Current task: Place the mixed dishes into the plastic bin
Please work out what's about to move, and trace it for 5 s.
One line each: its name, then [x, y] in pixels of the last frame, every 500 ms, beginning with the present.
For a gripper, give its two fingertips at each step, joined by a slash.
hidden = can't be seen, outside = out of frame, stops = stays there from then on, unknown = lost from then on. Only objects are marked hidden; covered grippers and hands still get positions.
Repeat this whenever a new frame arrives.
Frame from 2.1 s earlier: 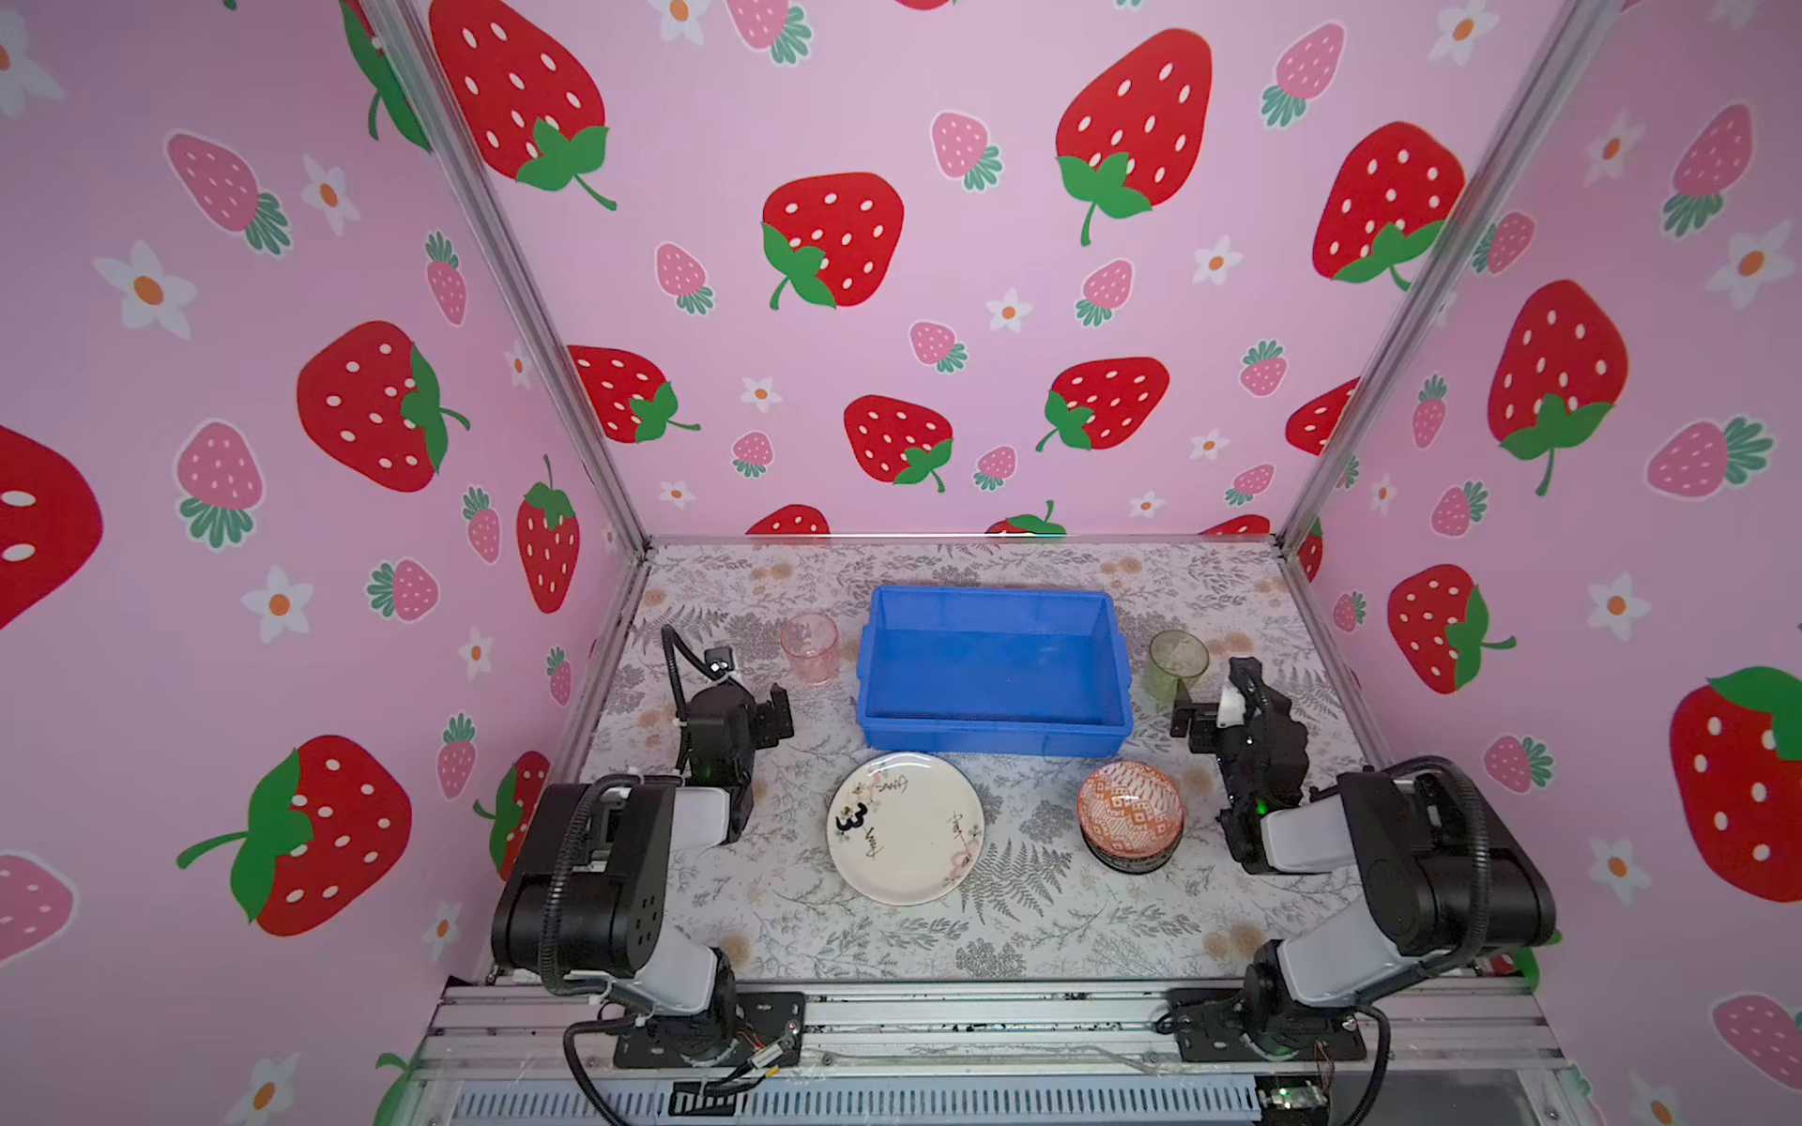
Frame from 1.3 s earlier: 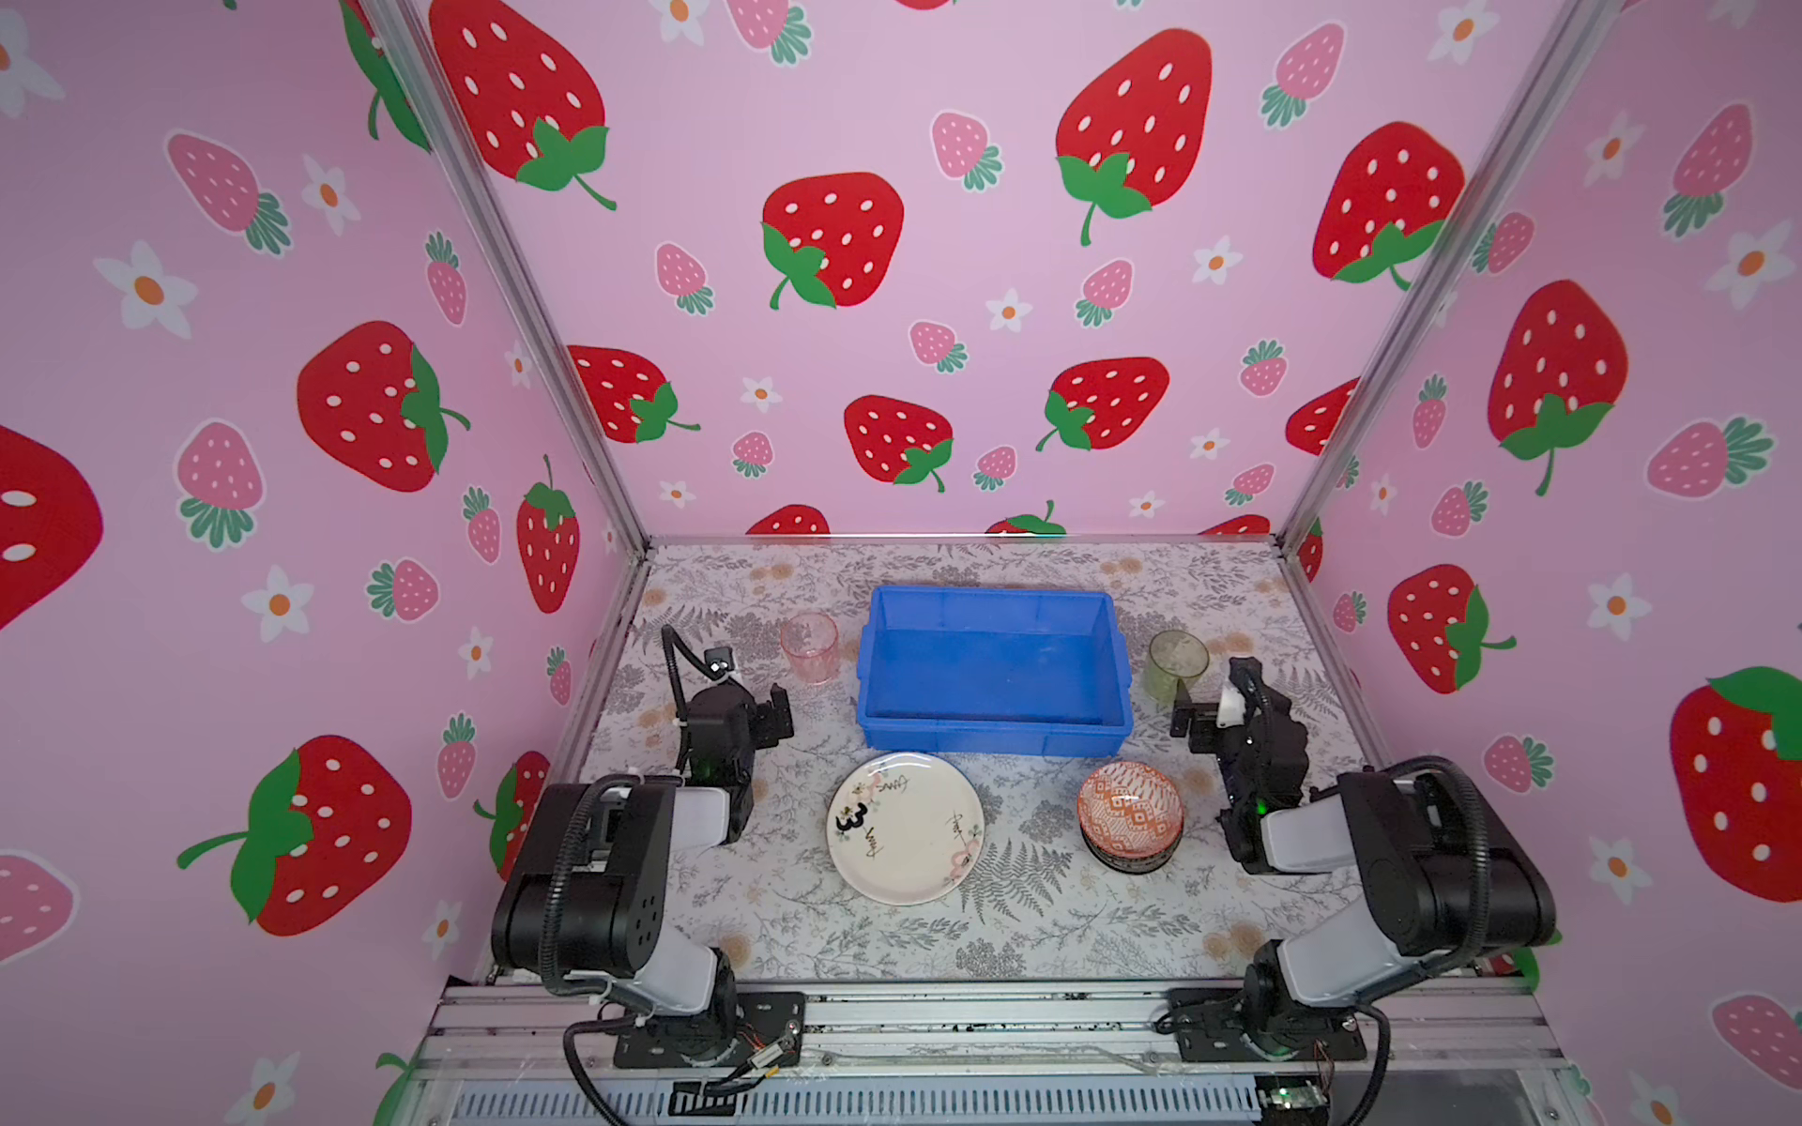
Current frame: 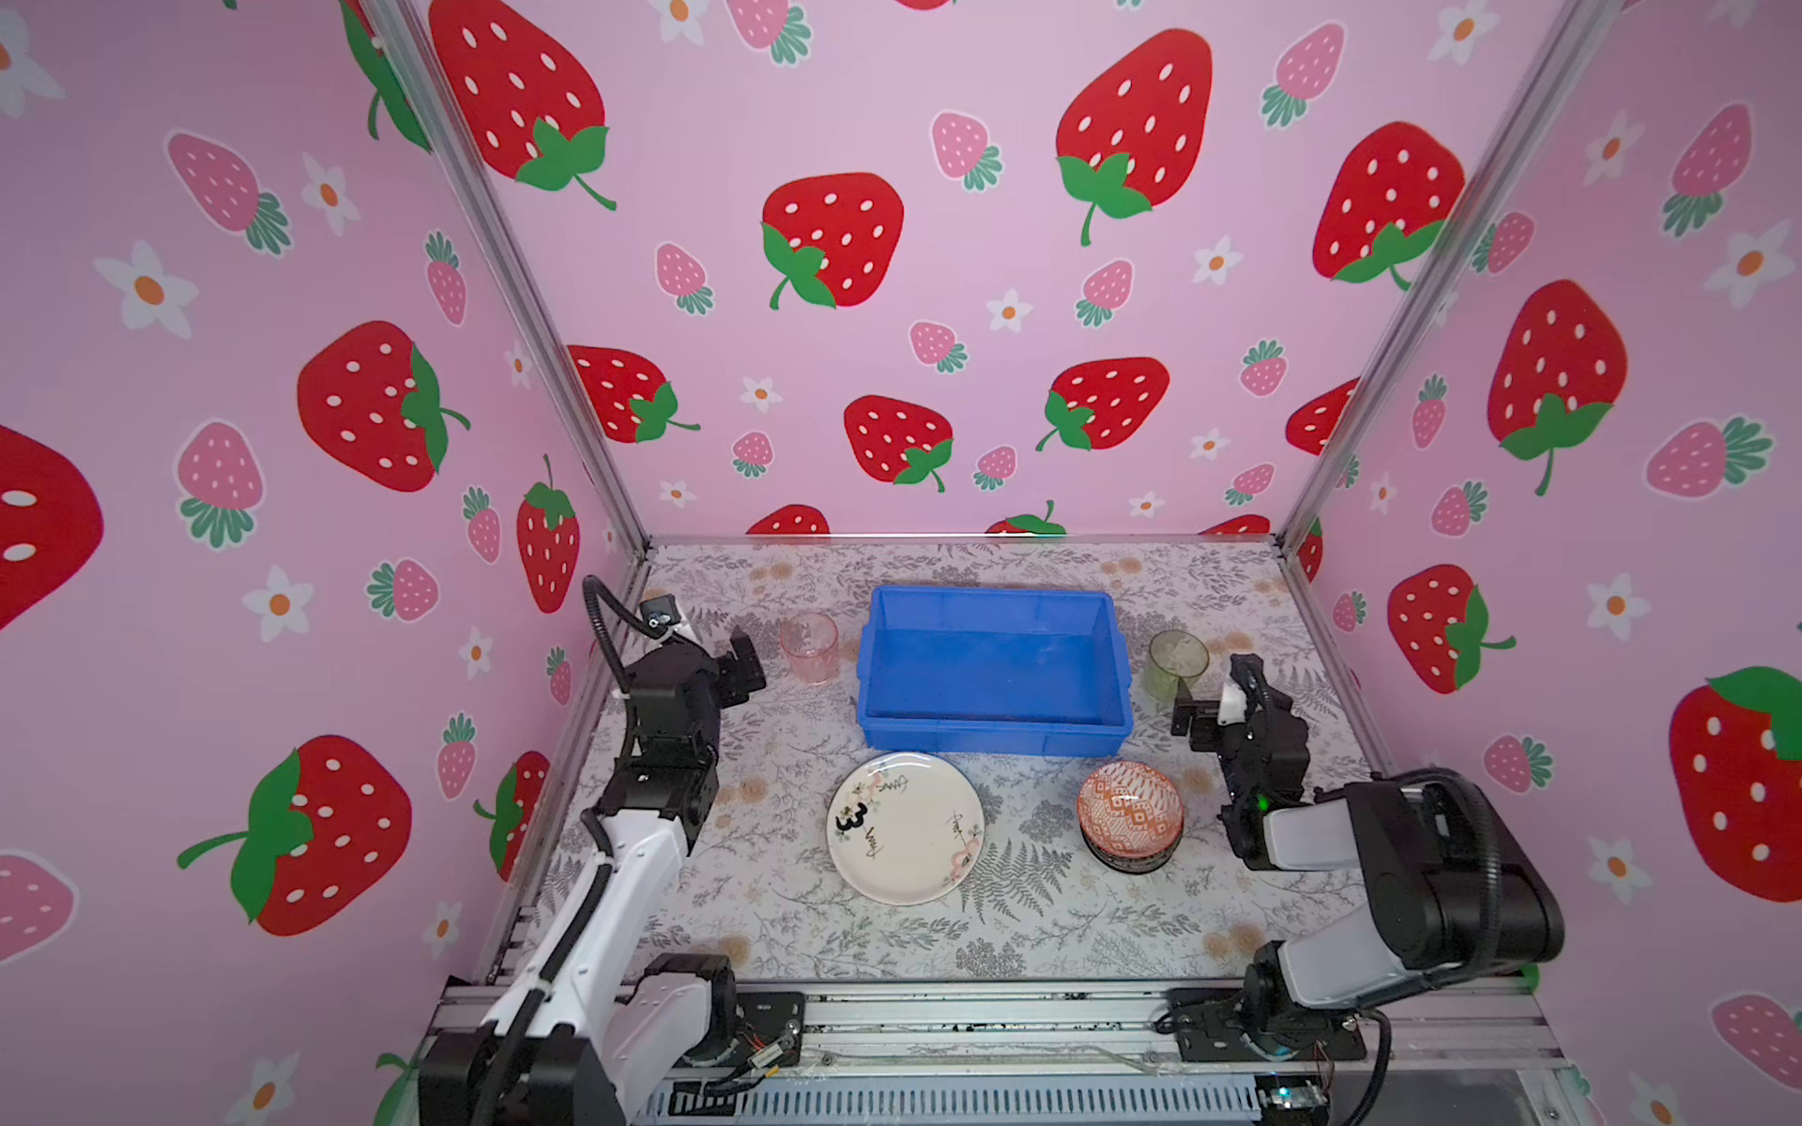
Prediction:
left gripper: [743, 631]/[681, 636] [765, 651]/[721, 637] [787, 672]/[761, 639] [794, 692]/[769, 653] [797, 749]/[769, 709] [805, 791]/[774, 749] [831, 802]/[800, 763] [842, 803]/[811, 763] [846, 805]/[815, 765] [850, 802]/[822, 763] [859, 798]/[829, 760]
right gripper: [1180, 692]/[1242, 692] [1153, 699]/[1179, 675] [1126, 705]/[1116, 657] [1031, 757]/[1011, 704] [997, 805]/[977, 754] [986, 814]/[960, 766] [967, 825]/[942, 784] [962, 829]/[936, 793] [959, 834]/[932, 801] stops

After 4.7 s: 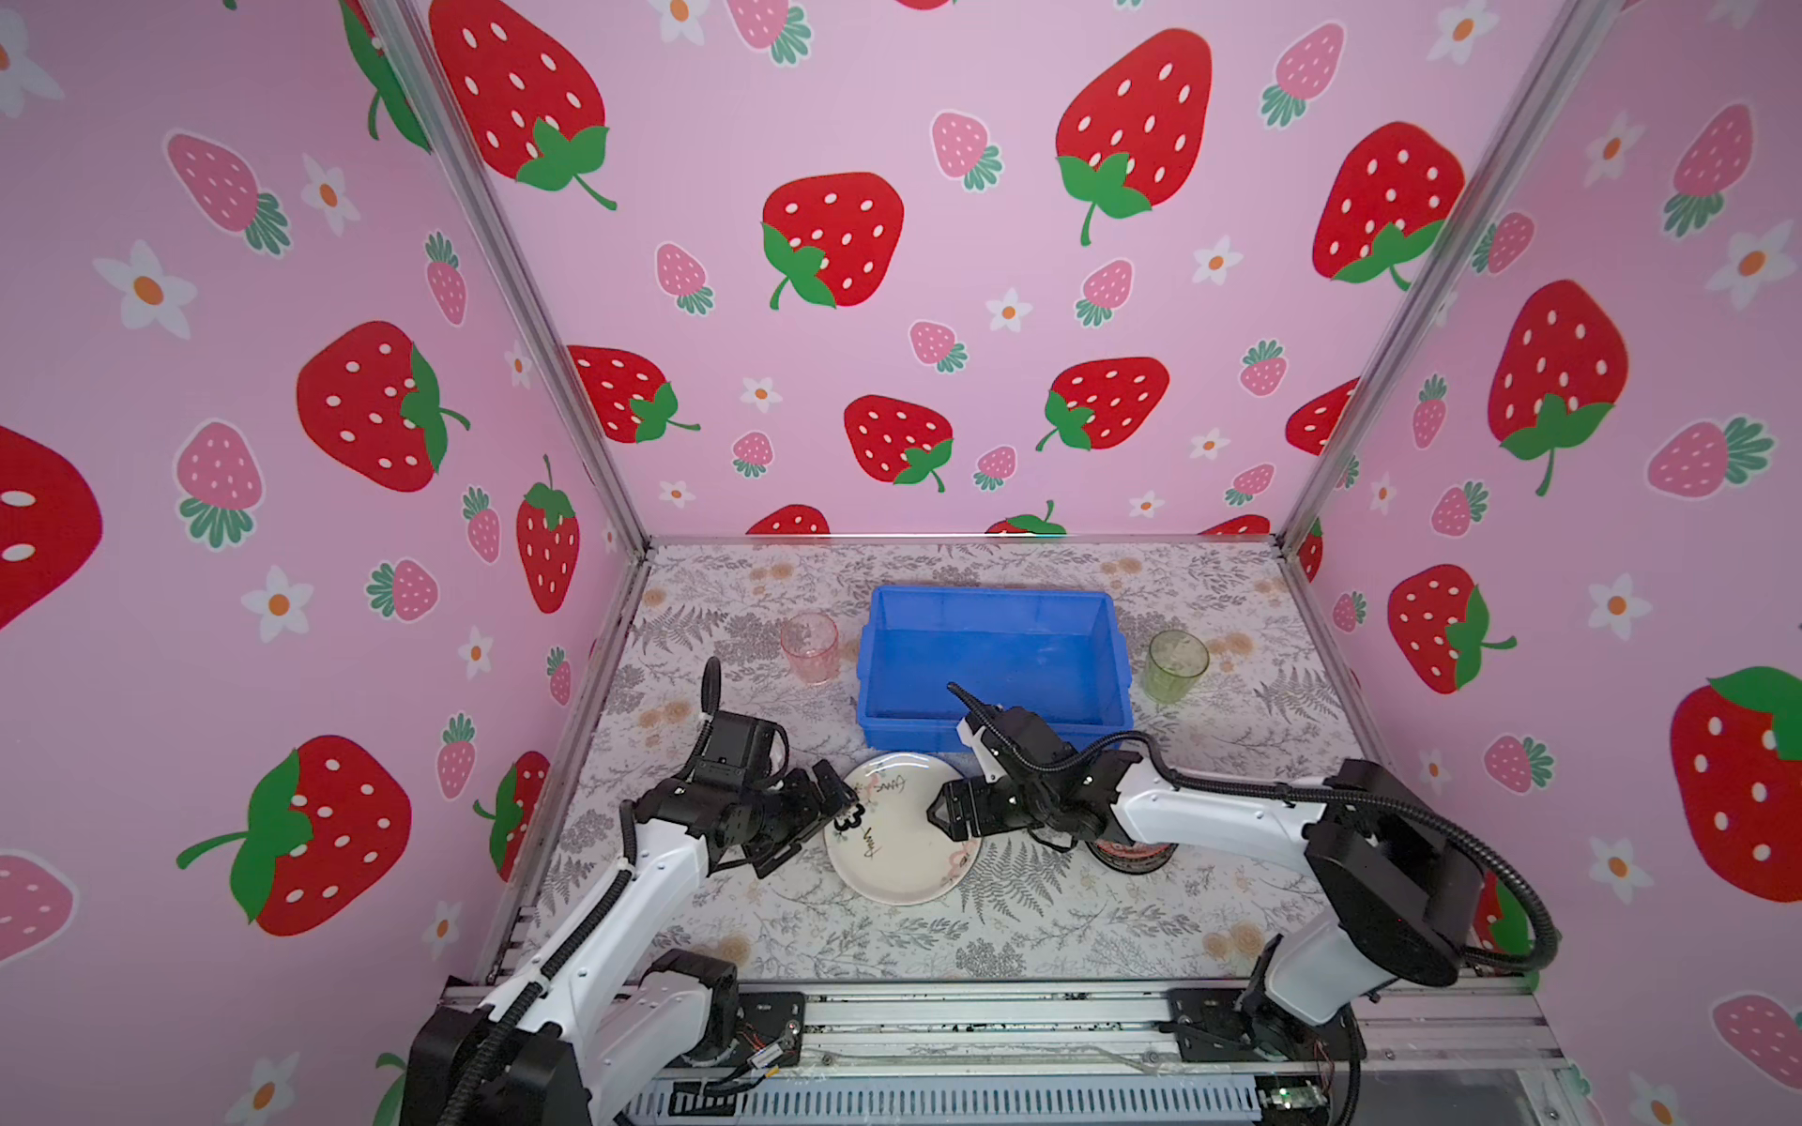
left gripper: [856, 799]/[825, 760] [861, 798]/[832, 760] [864, 798]/[836, 761] [863, 802]/[835, 765] [859, 809]/[831, 776] [851, 815]/[829, 794] [844, 816]/[831, 804] [839, 818]/[829, 807] [836, 826]/[828, 816] stops
right gripper: [952, 839]/[926, 811] [950, 839]/[925, 812] [948, 840]/[922, 815] [944, 842]/[918, 817] [939, 842]/[915, 819] [938, 842]/[915, 819] [938, 842]/[915, 819] [939, 842]/[917, 819] [940, 843]/[918, 821] [954, 814]/[931, 788] [975, 789]/[952, 766]

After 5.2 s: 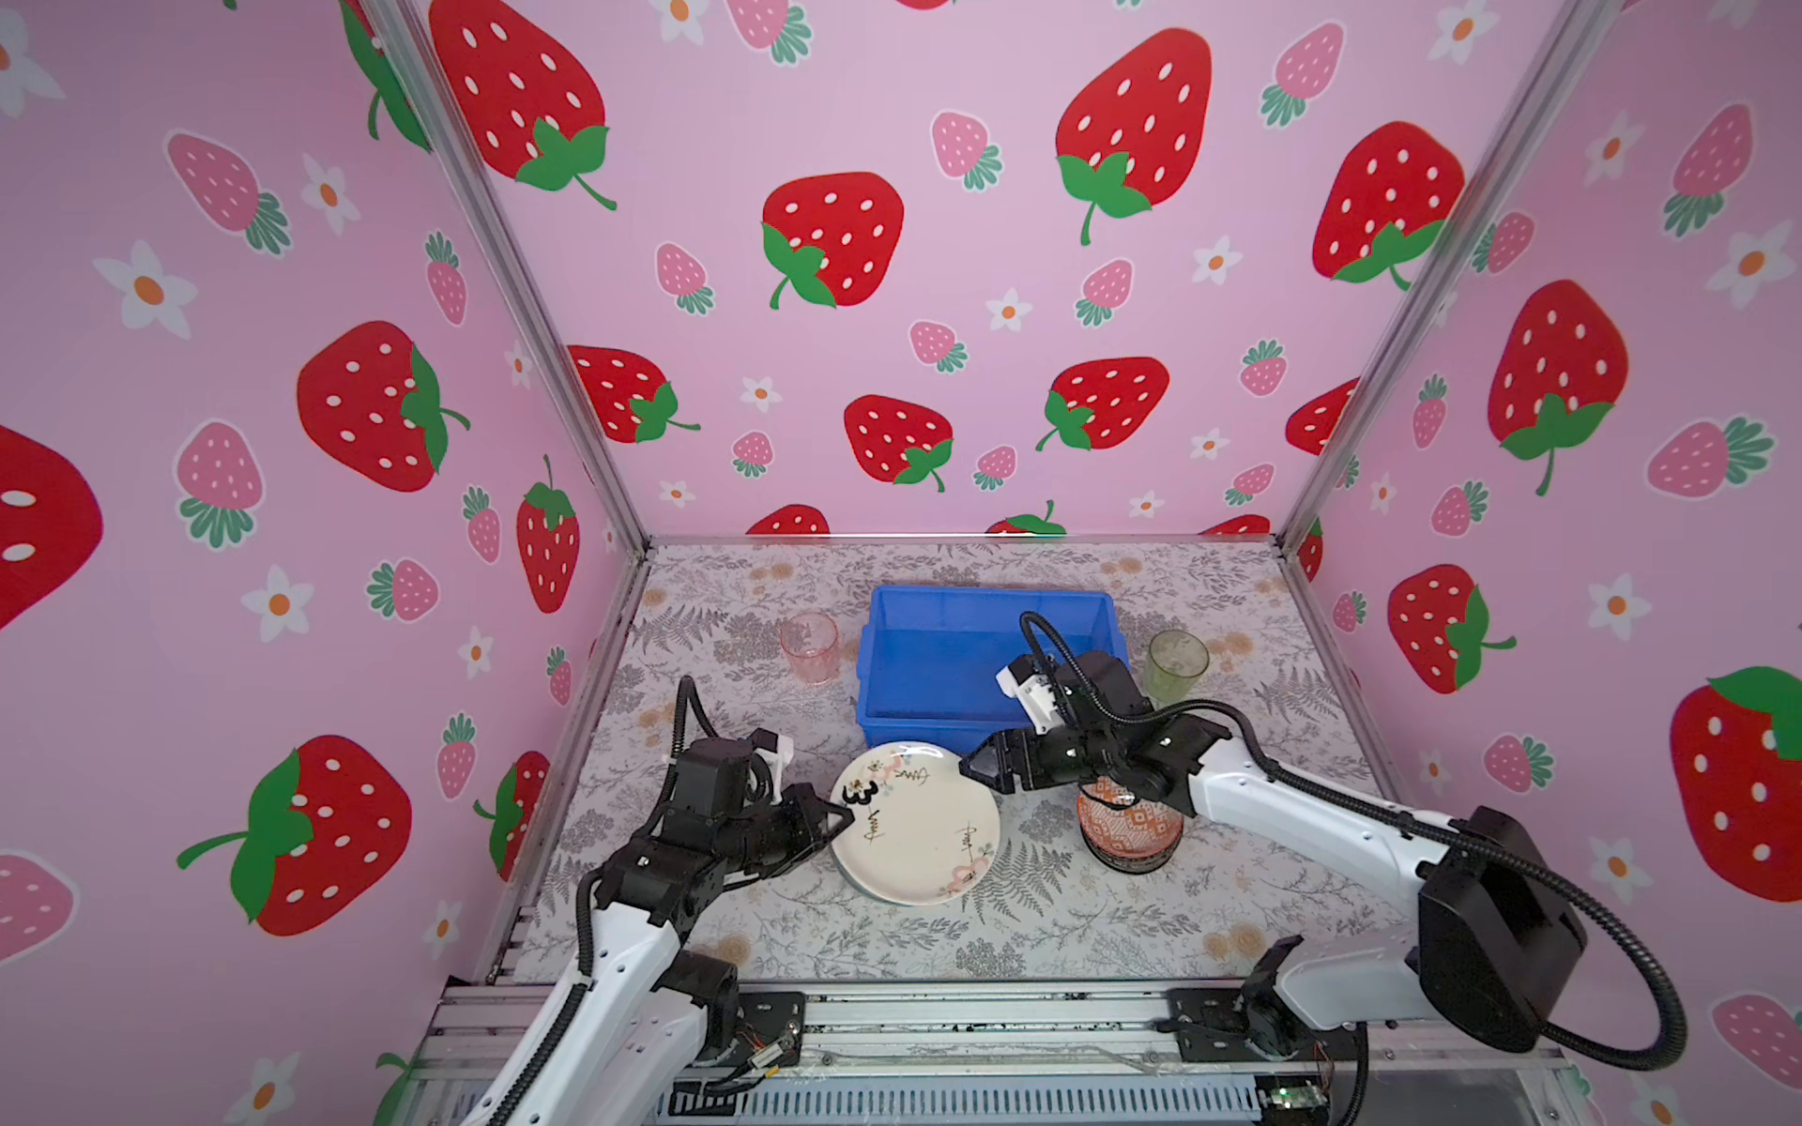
cream floral plate: [915, 822] [926, 788] [938, 763] [946, 757] [949, 760] [952, 763] [955, 768] [963, 729] [962, 694] [960, 658] [959, 650]
left gripper: [853, 819]/[847, 811] [864, 783]/[859, 774] [876, 754]/[873, 749] [884, 746]/[881, 740] [887, 749]/[884, 740] [893, 752]/[890, 743] [898, 746]/[907, 732] [870, 712]/[876, 687] [845, 738]/[857, 706] [821, 764]/[838, 725] [826, 752]/[846, 719]
right gripper: [983, 785]/[960, 766] [980, 783]/[966, 771] [988, 763]/[980, 754] [991, 757]/[986, 749] [1000, 752]/[994, 743] [1005, 754]/[1002, 746] [1008, 757]/[1005, 749] [1017, 721]/[1011, 712] [1012, 688]/[1007, 681] [1008, 655]/[1003, 650] [1007, 650]/[1001, 642]

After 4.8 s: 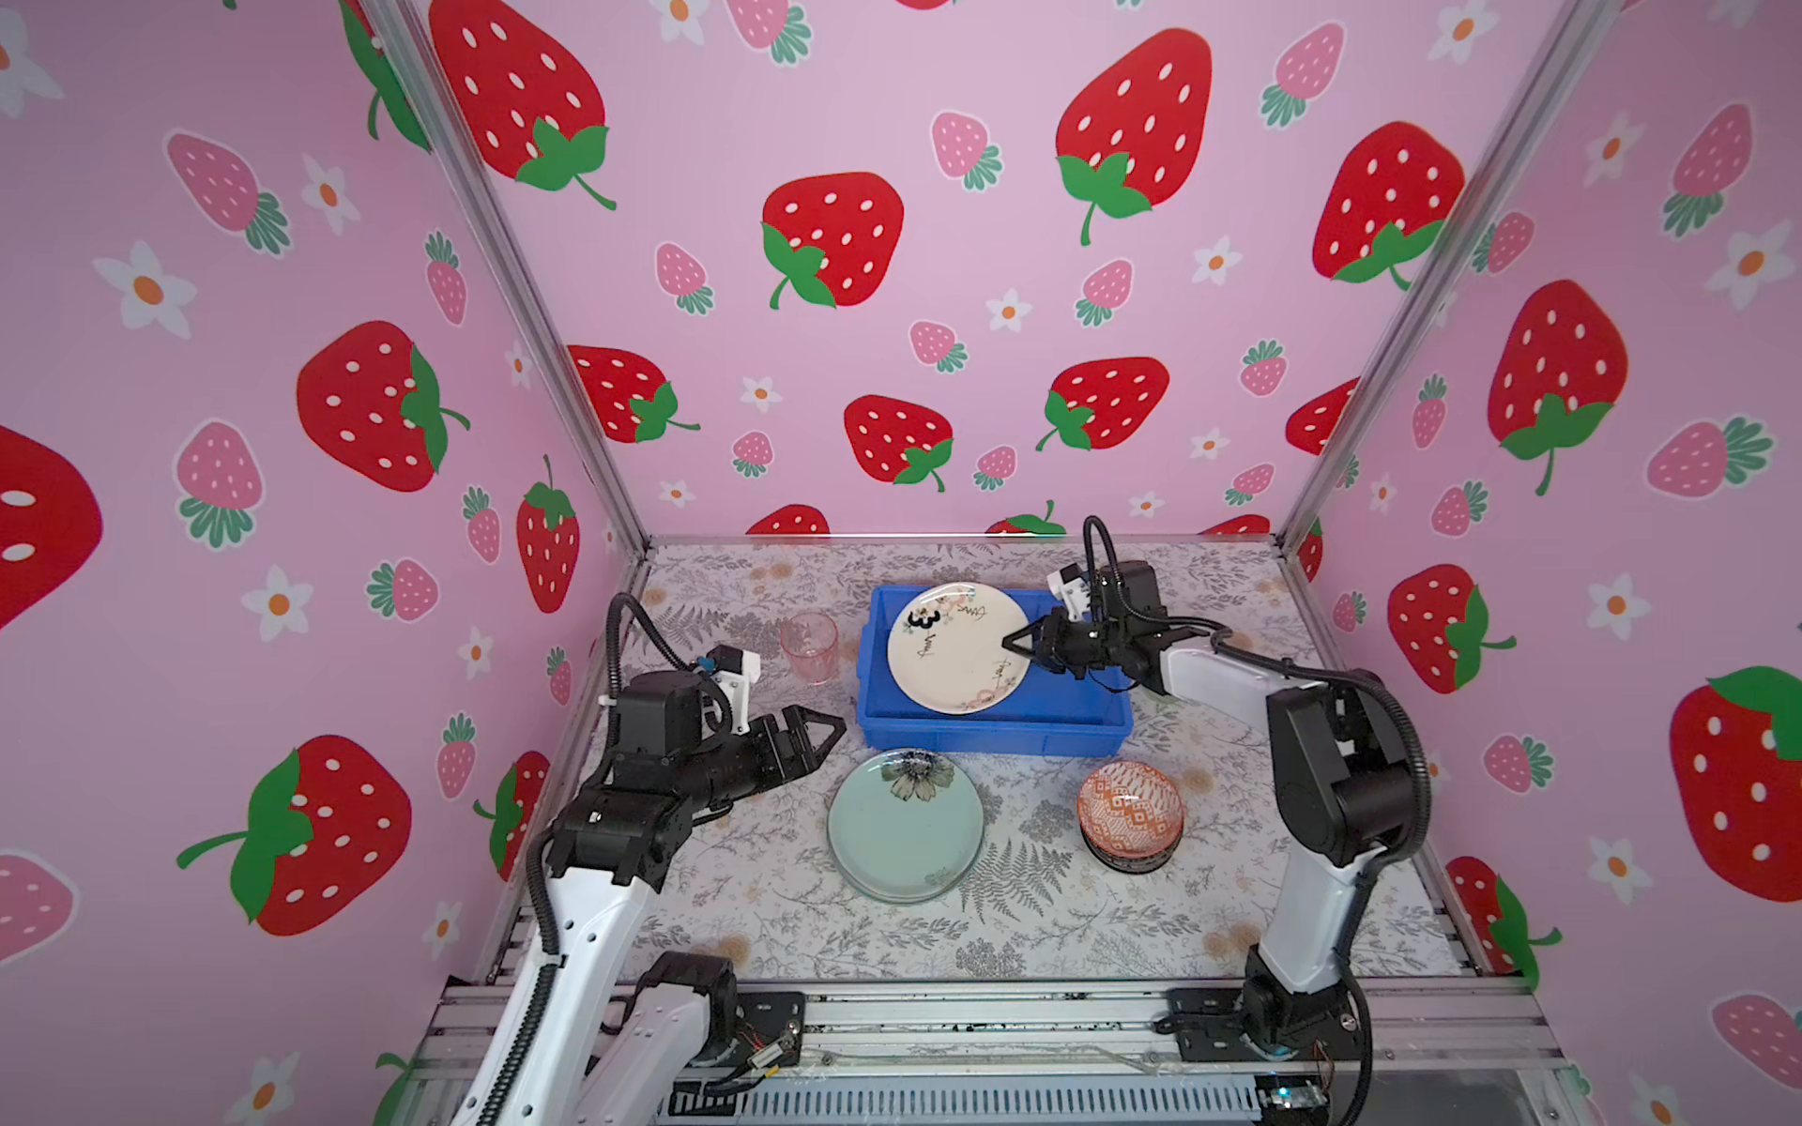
left gripper: [825, 754]/[845, 721] [829, 747]/[848, 715] [831, 743]/[850, 712] [831, 743]/[850, 712] [831, 745]/[850, 713] [831, 748]/[850, 715] [833, 754]/[853, 722] [833, 750]/[848, 721] [848, 755]/[825, 718] [850, 778]/[823, 740] [853, 802]/[822, 763]
right gripper: [1008, 647]/[1002, 639] [1004, 655]/[999, 648] [999, 662]/[994, 656] [996, 665]/[990, 660] [992, 669]/[987, 662] [989, 672]/[983, 662] [1005, 663]/[995, 647] [986, 686]/[965, 659] [969, 747]/[944, 713] [961, 791]/[936, 760] [953, 836]/[928, 807]

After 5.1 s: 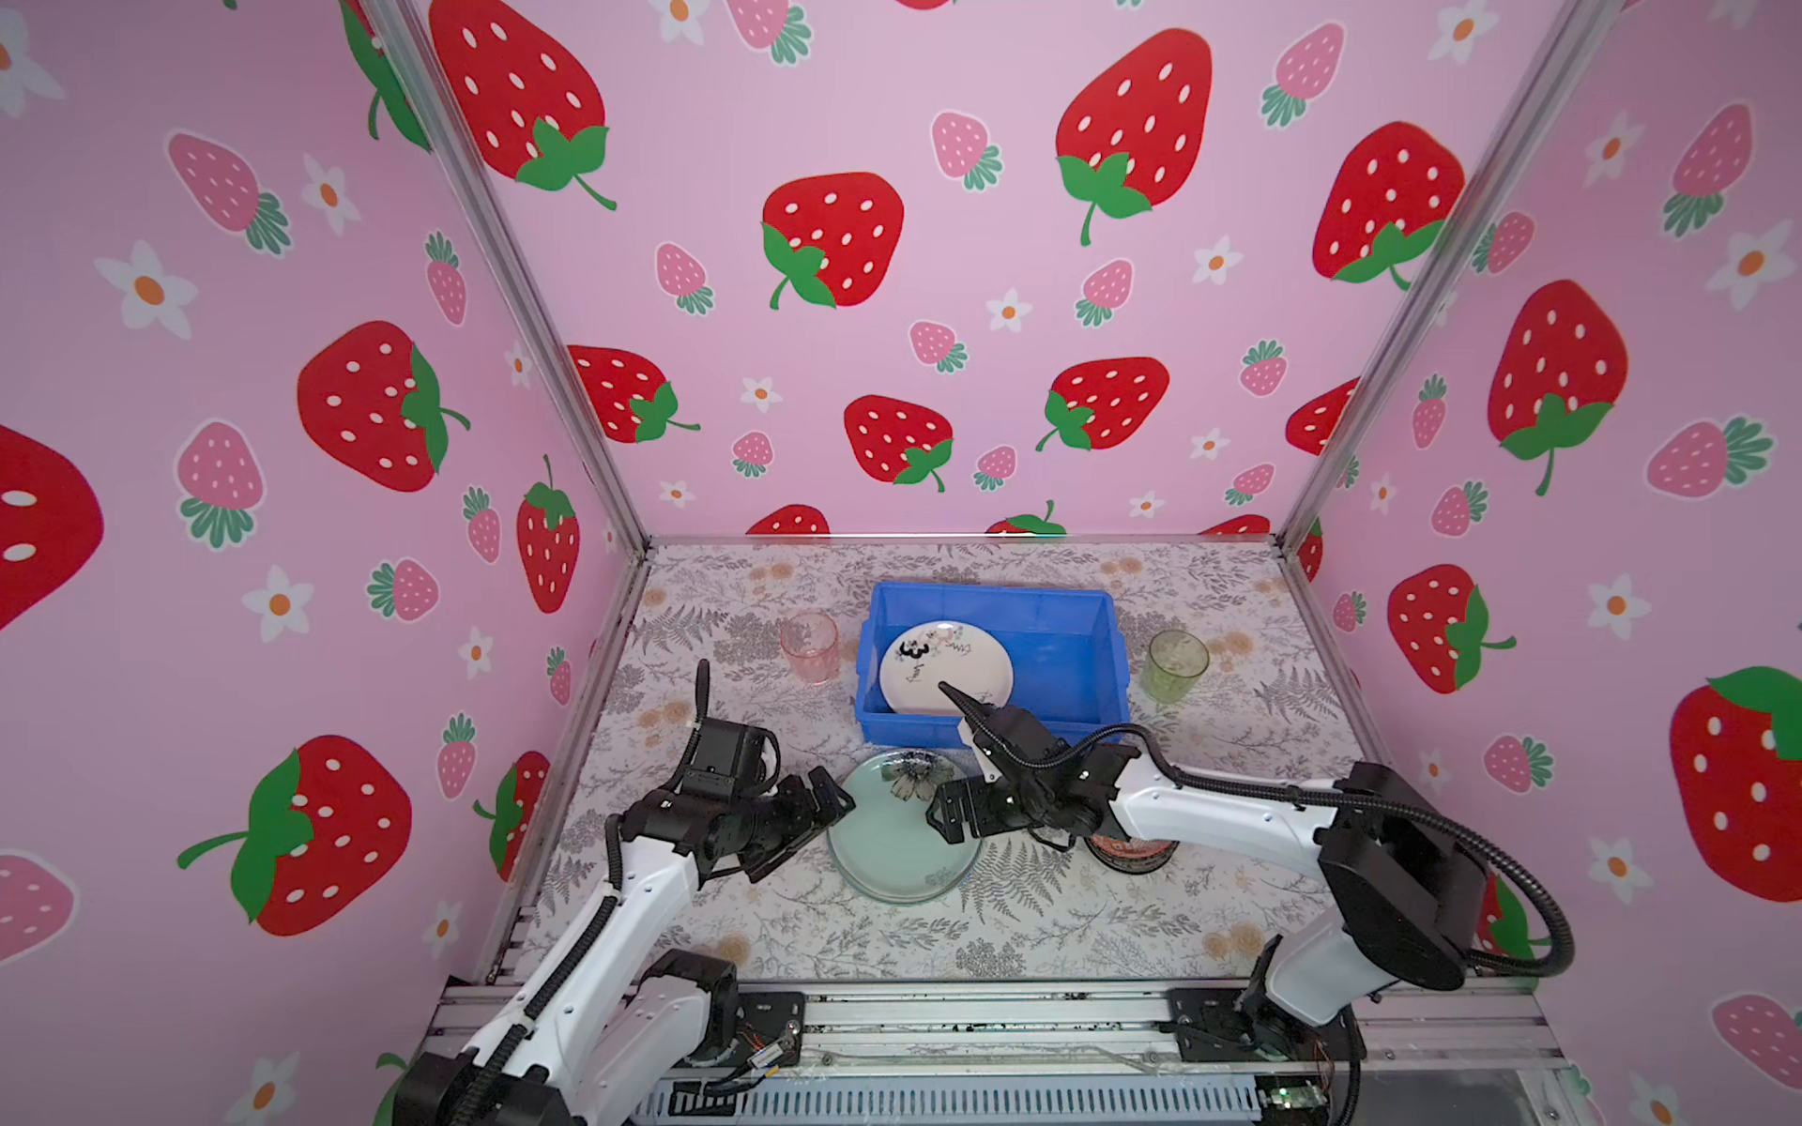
left gripper: [853, 805]/[822, 766] [857, 805]/[826, 766] [860, 805]/[829, 766] [862, 805]/[831, 766] [866, 811]/[835, 772] [863, 816]/[832, 779] [857, 820]/[826, 786] [850, 825]/[819, 794] [842, 830]/[823, 811] stops

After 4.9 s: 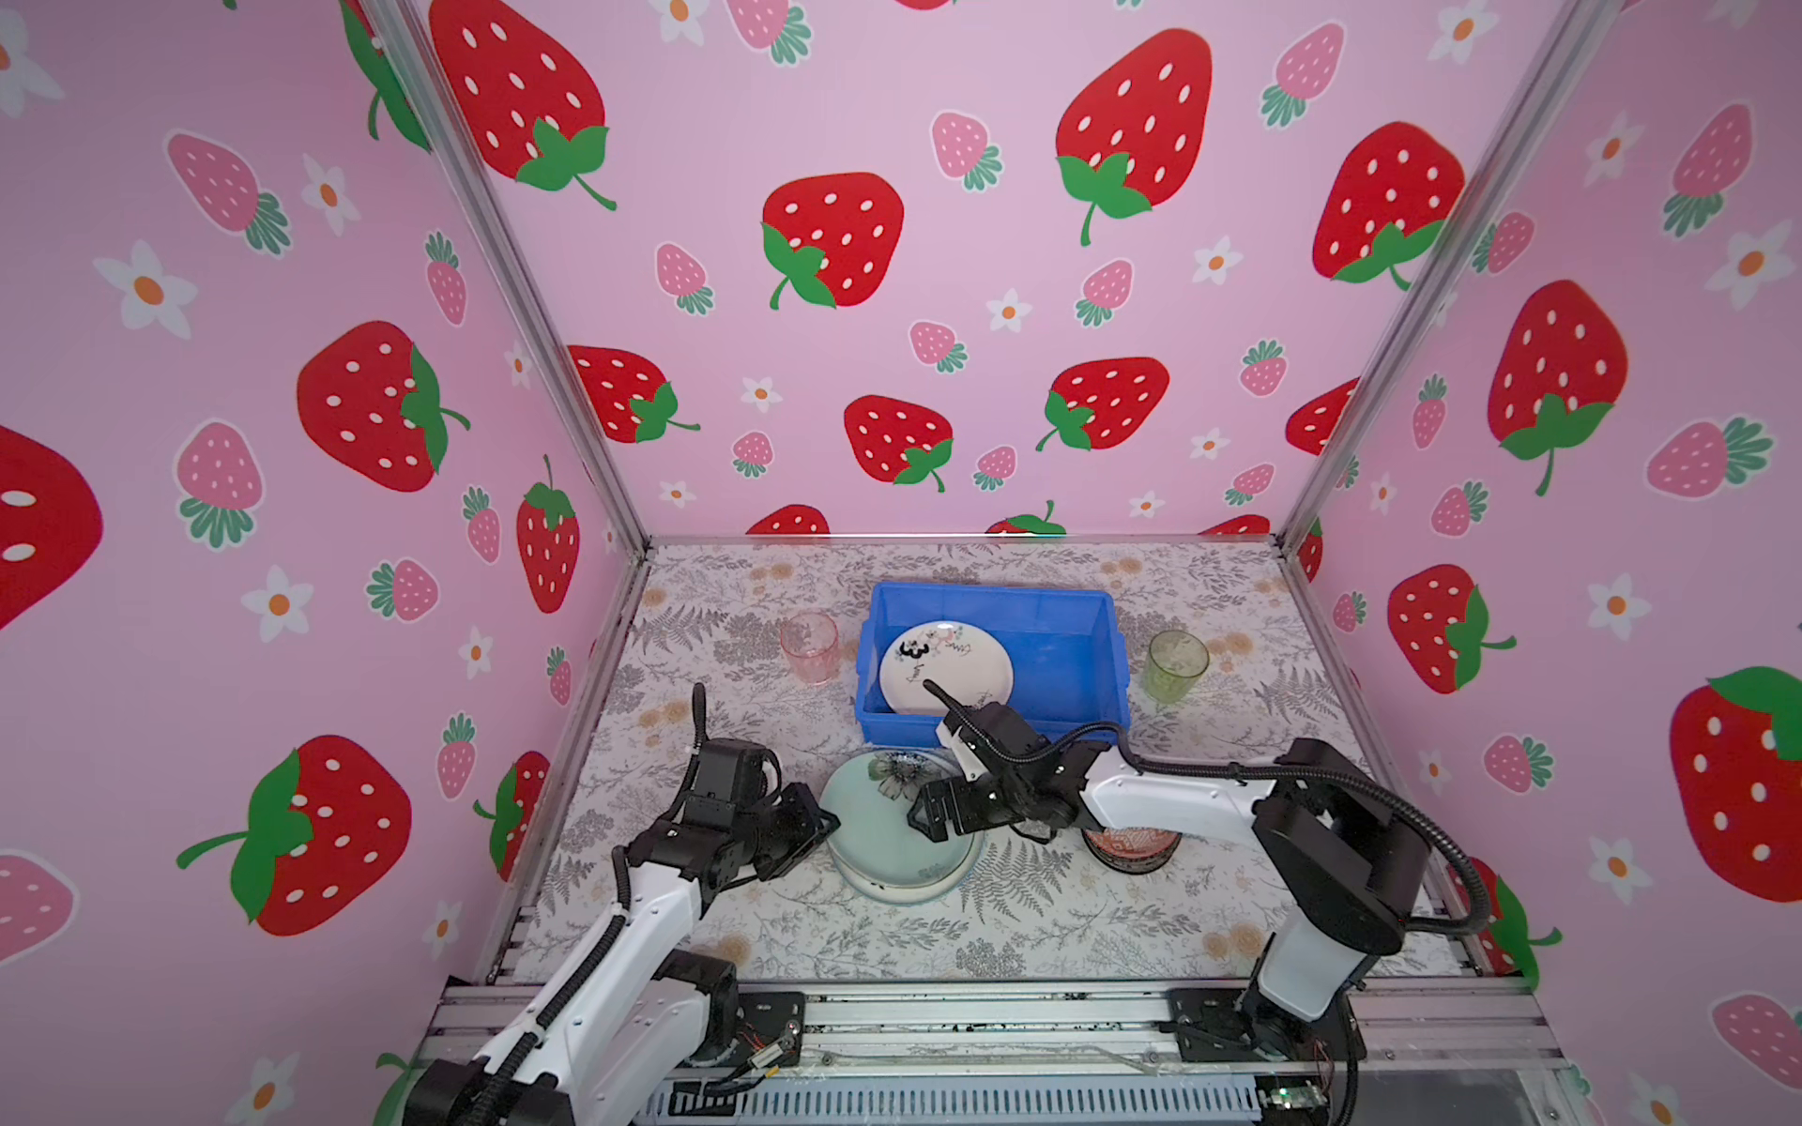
green flower plate: [895, 816] [904, 825] [918, 814] [929, 798] [940, 782] [949, 770] [954, 760] [962, 725] [971, 672] [965, 654] [958, 652]
left gripper: [839, 825]/[831, 816] [845, 828]/[836, 819] [856, 814]/[850, 805] [867, 796]/[861, 786] [878, 778]/[873, 767] [889, 762]/[886, 748] [899, 748]/[901, 728] [900, 719]/[905, 696] [889, 683]/[896, 660] [867, 680]/[877, 655] [856, 683]/[868, 658]
right gripper: [932, 842]/[909, 816] [960, 780]/[935, 757] [991, 777]/[971, 757] [996, 775]/[979, 758] [1000, 772]/[987, 759] [1005, 766]/[995, 755] [1011, 755]/[1004, 746] [1019, 722]/[1013, 713] [1028, 672]/[1022, 664] [1018, 656]/[1012, 647] [1009, 655]/[1003, 647]

